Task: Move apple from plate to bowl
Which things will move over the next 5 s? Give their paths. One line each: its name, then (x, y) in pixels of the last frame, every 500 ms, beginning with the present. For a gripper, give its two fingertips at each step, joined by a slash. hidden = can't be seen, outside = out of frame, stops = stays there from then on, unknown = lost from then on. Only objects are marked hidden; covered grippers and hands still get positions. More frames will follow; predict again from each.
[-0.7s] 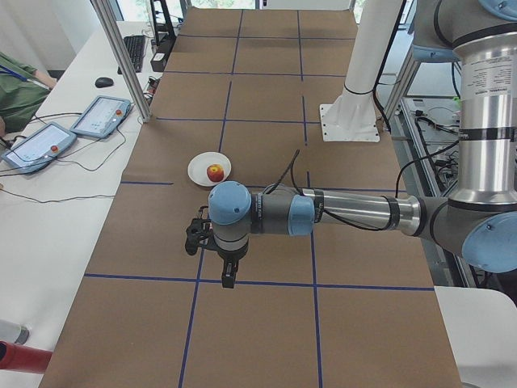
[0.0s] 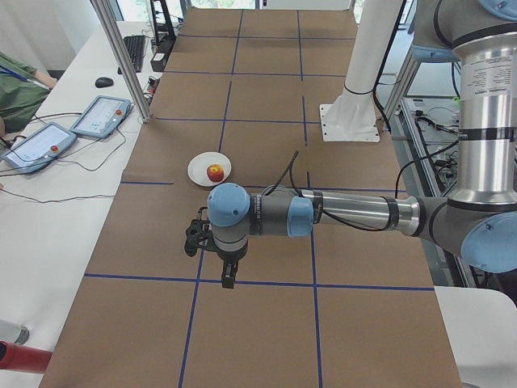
black robot gripper: (228, 288)/(230, 270) (206, 247)/(211, 232) (188, 210)/(194, 198) (196, 197)/(200, 186) (203, 185)/(206, 174) (209, 174)/(212, 164) (211, 178)/(213, 167) (212, 180)/(214, 170) (212, 180)/(215, 170) (207, 178)/(210, 169) (206, 180)/(210, 171)

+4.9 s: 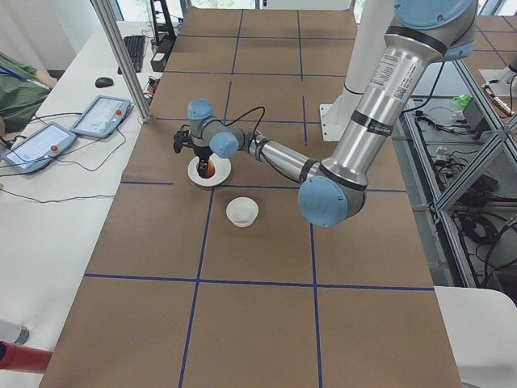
red and yellow apple: (206, 169) (217, 182) (228, 194) (235, 201) (241, 206) (242, 208) (243, 210) (243, 213) (243, 213) (243, 213) hidden
black robot gripper: (203, 176)/(207, 167) (214, 189)/(218, 180) (226, 202)/(230, 193) (234, 209)/(236, 199) (241, 214)/(242, 203) (240, 215)/(241, 204) (238, 217)/(240, 205) (237, 218)/(239, 206) (225, 237)/(228, 224) (214, 256)/(218, 241) (218, 263)/(222, 247)

